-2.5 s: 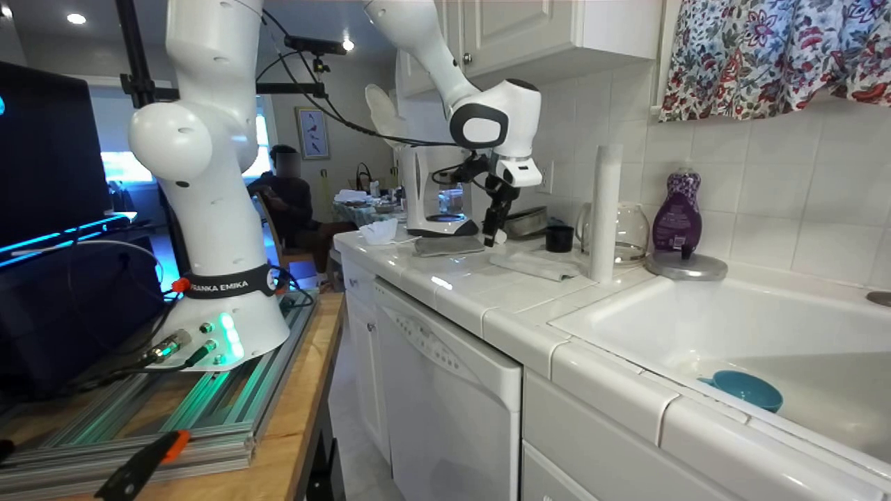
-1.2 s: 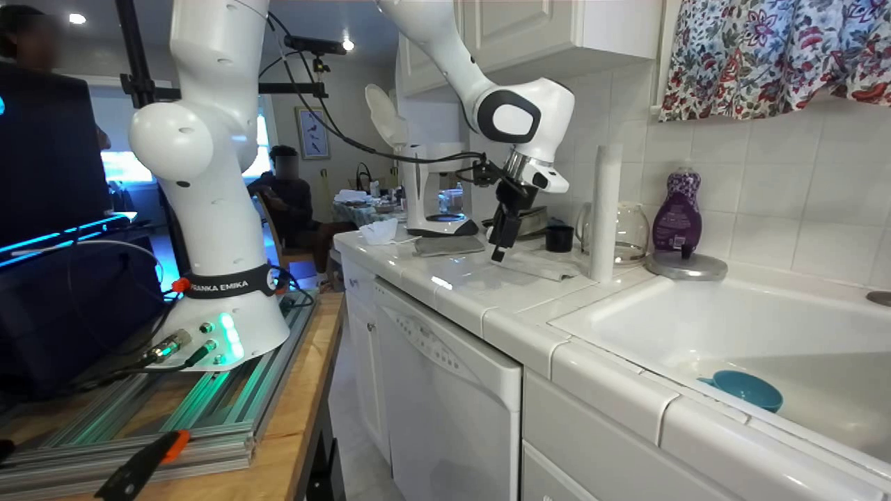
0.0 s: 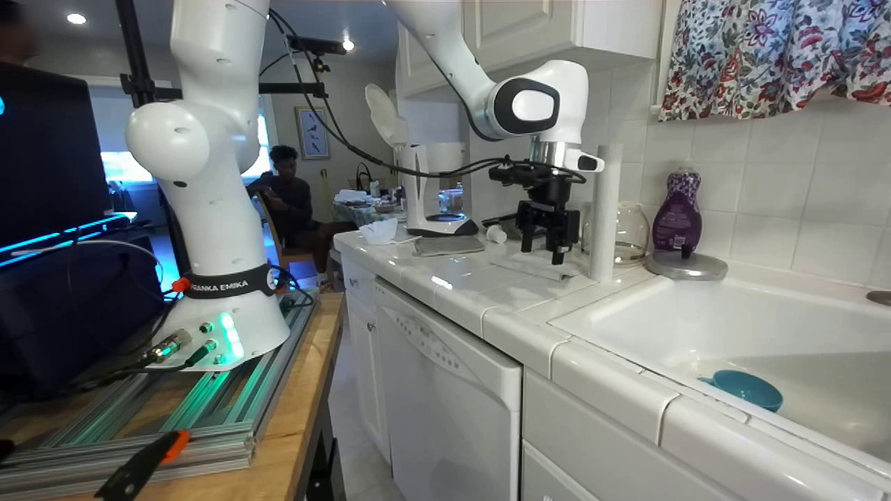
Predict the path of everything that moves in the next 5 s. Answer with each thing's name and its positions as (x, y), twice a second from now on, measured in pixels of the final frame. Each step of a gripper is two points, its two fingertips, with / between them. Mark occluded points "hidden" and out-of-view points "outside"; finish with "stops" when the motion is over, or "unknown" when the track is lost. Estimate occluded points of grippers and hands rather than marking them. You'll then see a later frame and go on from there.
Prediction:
white and green cloth: (533, 266) (533, 266) (533, 266) (533, 266) (533, 266) (531, 266) (527, 263) (525, 258) (519, 260) (507, 262) (502, 262)
gripper: (556, 264)/(528, 253) (577, 267)/(541, 260) (582, 268)/(545, 262) (579, 274)/(544, 269) (569, 275)/(543, 271) (559, 276)/(553, 274) (547, 274)/(544, 273) (550, 254)/(547, 254) (525, 248)/(522, 248) (501, 257)/(498, 256) (504, 260)/(484, 254)

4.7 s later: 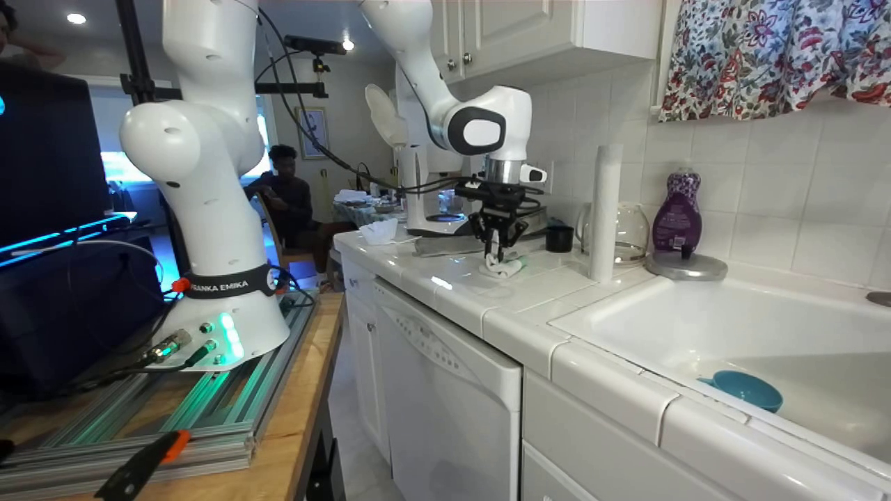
gripper: (499, 261)/(489, 258) (512, 253)/(483, 246) (518, 252)/(493, 246) (513, 255)/(507, 254) (506, 266)/(506, 266) (502, 263)/(502, 263) (509, 266)/(508, 266) (510, 262)/(510, 262) (517, 262)/(504, 259) (530, 264)/(499, 257) (526, 270)/(501, 263)

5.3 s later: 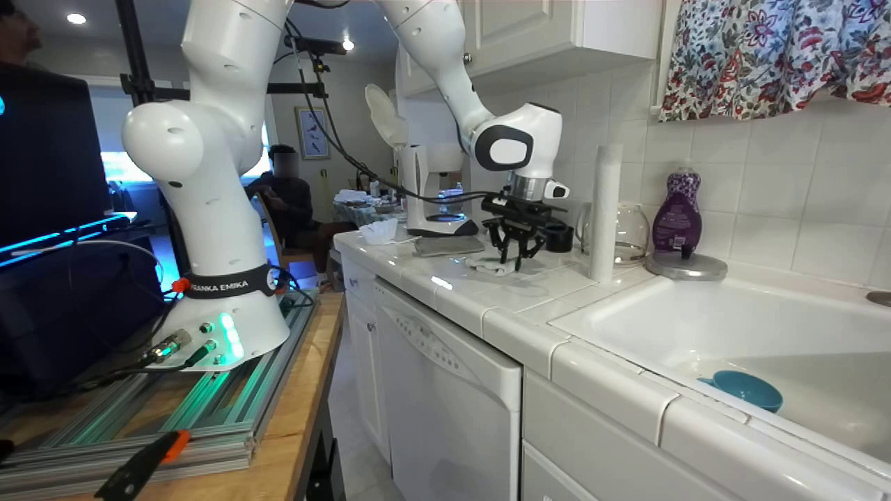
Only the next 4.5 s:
white and green cloth: (497, 264) (508, 266) (531, 264) (521, 261) (509, 260) stops
gripper: (518, 269)/(504, 265) (520, 271)/(518, 270) (544, 257)/(541, 256) (527, 255)/(524, 255) (509, 255)/(506, 254) (503, 261)/(495, 258) (512, 257)/(487, 248) (523, 240)/(493, 231) (499, 249)/(485, 246) (429, 259)/(425, 258)

